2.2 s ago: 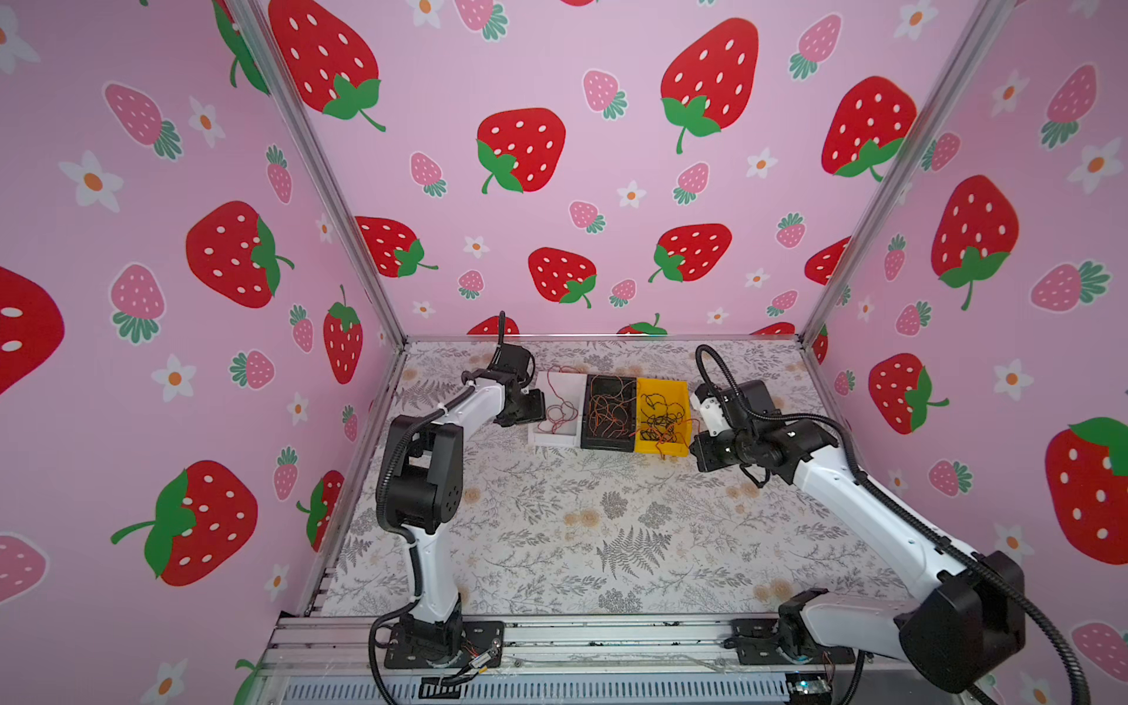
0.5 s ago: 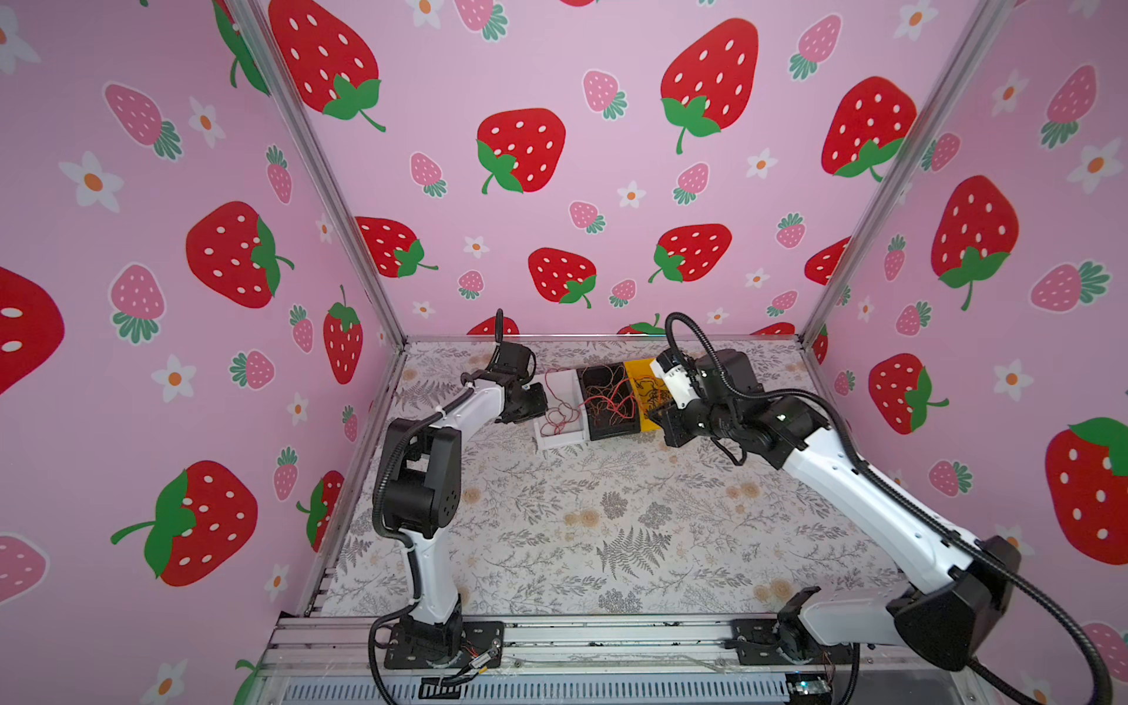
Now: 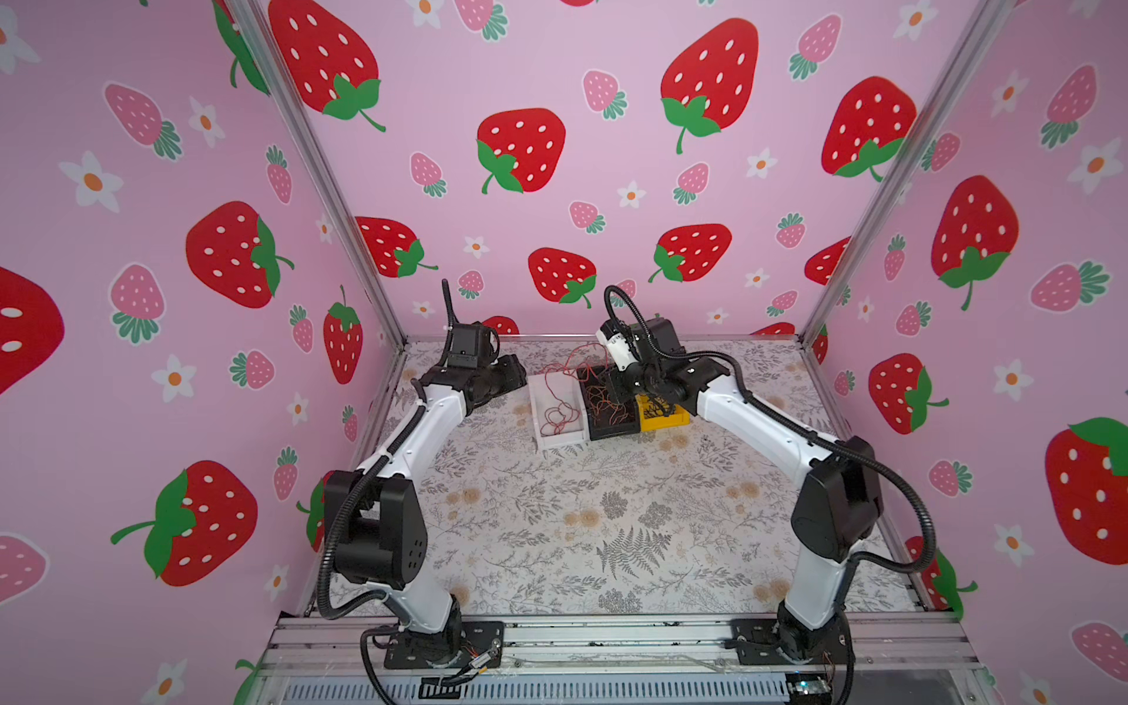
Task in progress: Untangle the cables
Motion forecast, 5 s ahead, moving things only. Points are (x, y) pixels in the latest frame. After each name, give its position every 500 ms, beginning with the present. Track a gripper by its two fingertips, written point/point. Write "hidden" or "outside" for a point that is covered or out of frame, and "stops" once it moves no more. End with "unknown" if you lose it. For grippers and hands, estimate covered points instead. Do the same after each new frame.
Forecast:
red cable: (587, 363) (559, 385) (556, 391) (552, 401) (553, 411) (557, 415) stops
robot's left gripper: (502, 382)/(525, 372) (498, 387)/(520, 376) (504, 379)/(527, 369) (497, 382)/(520, 372) (490, 386)/(513, 375) (494, 392)/(517, 381) (494, 398)/(517, 387) (494, 403)/(516, 392) stops
robot's right gripper: (599, 378)/(599, 378) (574, 399)/(574, 399) (582, 404)/(582, 403) (566, 411)/(566, 411) (558, 425)/(571, 419) (552, 411)/(573, 401) (545, 377)/(563, 374) (550, 386)/(564, 385) (548, 375)/(560, 374) stops

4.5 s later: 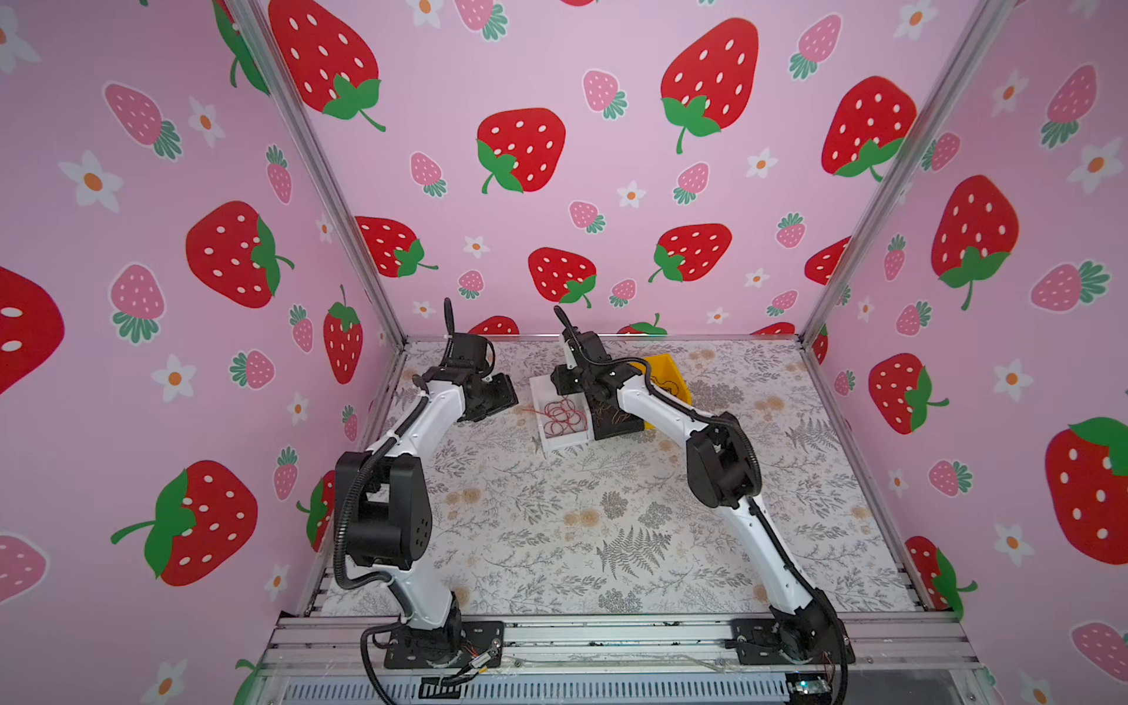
robot's right gripper: (552, 376)/(562, 376) (555, 373)/(556, 373) (555, 373)/(563, 372) (554, 371)/(565, 371) (556, 373)/(567, 373) (559, 370)/(560, 370) (561, 376)/(561, 376) (558, 375)/(559, 375) (559, 390)/(559, 390) (563, 389)/(563, 388) (565, 397)/(565, 397)

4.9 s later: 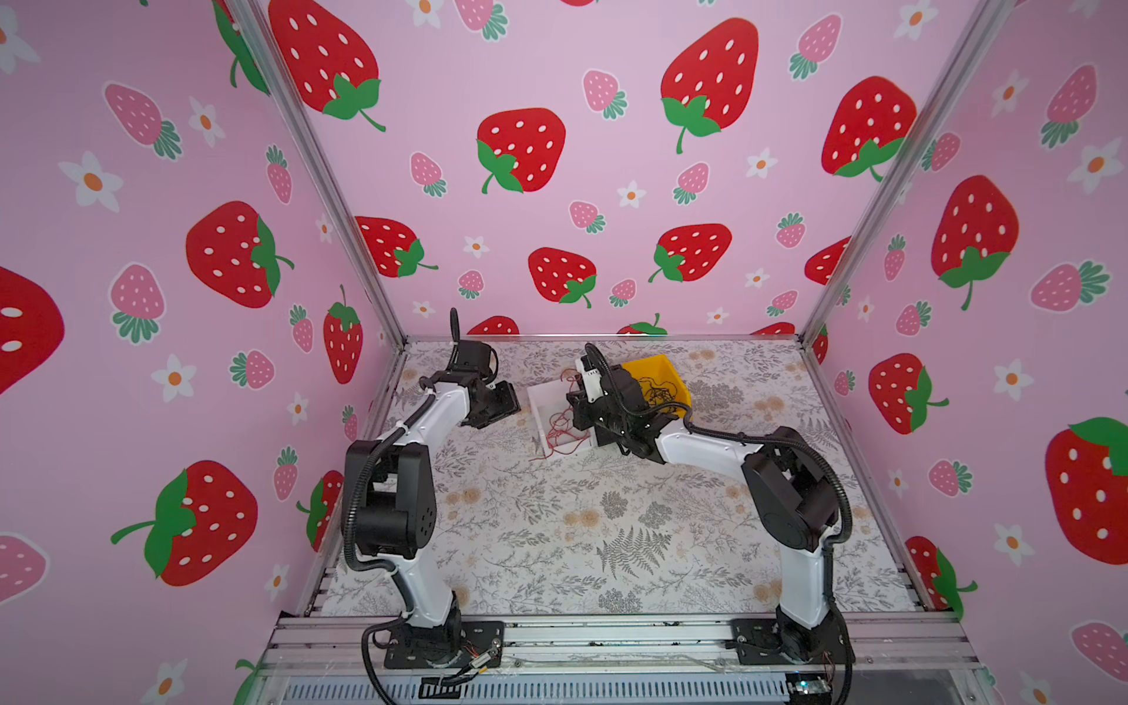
red cable: (566, 430) (568, 434) (570, 437) (572, 438) (580, 431) (580, 428) (579, 425) (577, 422) (573, 417) (569, 401) (567, 394)
red cable: (567, 419) (567, 422) (568, 425) (570, 426) (576, 421) (575, 418) (575, 415) (575, 415) (572, 412) (569, 399) (567, 393)
robot's right gripper: (567, 396)/(567, 396) (564, 404)/(564, 404) (563, 402)/(564, 402) (559, 399)/(559, 399) (556, 398)/(572, 396) (566, 396)/(584, 392) (603, 471)/(619, 465) (602, 461)/(610, 458) (600, 451)/(600, 451) (595, 409)/(596, 408) (594, 406)/(594, 406)

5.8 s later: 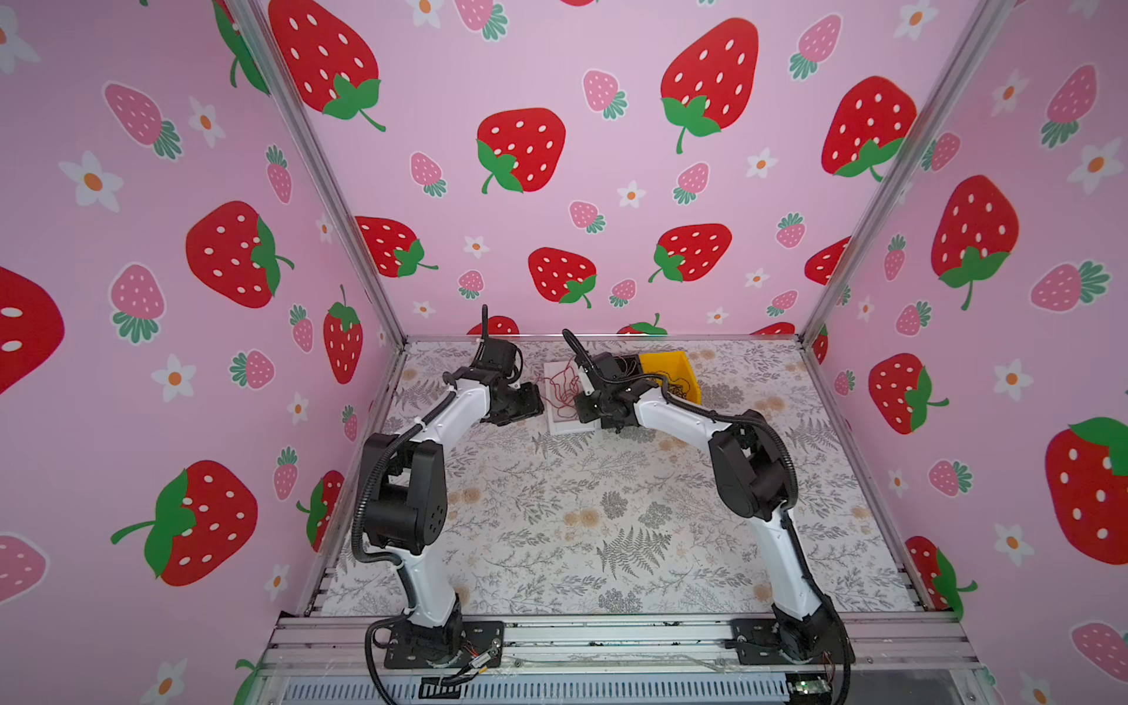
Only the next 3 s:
robot's left gripper: (521, 416)/(543, 409) (515, 402)/(539, 395) (512, 402)/(537, 395) (503, 402)/(527, 395) (453, 433)/(491, 429) (446, 442)/(482, 437) (448, 440)/(484, 435)
robot's right gripper: (583, 402)/(584, 402) (579, 404)/(595, 400) (583, 387)/(607, 382) (594, 403)/(630, 392) (684, 431)/(726, 422) (735, 437)/(778, 437) (738, 429)/(781, 430)

